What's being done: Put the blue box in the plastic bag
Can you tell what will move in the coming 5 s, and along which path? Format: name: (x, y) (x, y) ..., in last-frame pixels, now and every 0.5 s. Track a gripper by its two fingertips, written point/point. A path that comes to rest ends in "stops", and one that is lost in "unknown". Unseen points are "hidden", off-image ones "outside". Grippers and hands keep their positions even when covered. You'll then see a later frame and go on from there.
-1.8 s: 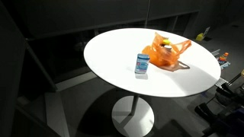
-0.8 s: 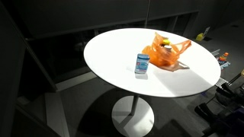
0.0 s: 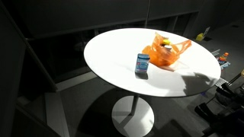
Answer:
gripper: outside outside/(179, 3) (186, 0)/(179, 4) (173, 9)/(167, 14) (152, 22)/(149, 29) (139, 36)/(138, 43) (134, 43)/(133, 52) (136, 46)/(135, 56) (136, 47)/(135, 56) (136, 52)/(136, 62) (137, 56)/(138, 66)

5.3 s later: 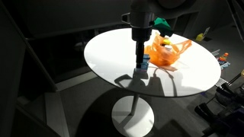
blue box: (142, 64) (144, 62) (149, 54) (161, 42) (170, 34) (173, 32) (173, 33) (174, 33) (174, 32) (170, 34) (166, 36)
gripper: (139, 57)/(138, 67) (140, 59)/(140, 64) (145, 50)/(144, 55) (159, 37)/(158, 42) (169, 30)/(167, 33) (172, 28)/(169, 30) (172, 30)/(169, 31) (174, 30)/(169, 31) (176, 30)/(169, 30) (172, 34)/(165, 33) (166, 34)/(160, 33)

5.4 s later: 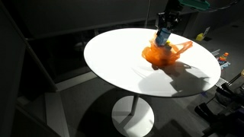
blue box: (162, 37) (162, 40) (163, 42) (162, 42) (159, 43) (159, 43) (161, 43) (163, 42) (163, 43) (160, 46) (158, 48)
gripper: (164, 37)/(158, 36) (163, 41)/(157, 40) (165, 42)/(159, 41) (163, 41)/(157, 41) (160, 42)/(153, 42) (159, 42)/(153, 42) (162, 42)/(156, 42) (164, 41)/(158, 40) (164, 42)/(158, 42) (161, 45)/(155, 45) (158, 47)/(152, 47)

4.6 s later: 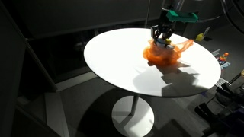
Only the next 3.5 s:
gripper: (160, 45)/(154, 45) (158, 47)/(152, 47) (159, 47)/(150, 47) (161, 44)/(148, 44) (164, 38)/(151, 38) (173, 28)/(160, 27) (193, 18)/(177, 16) outside

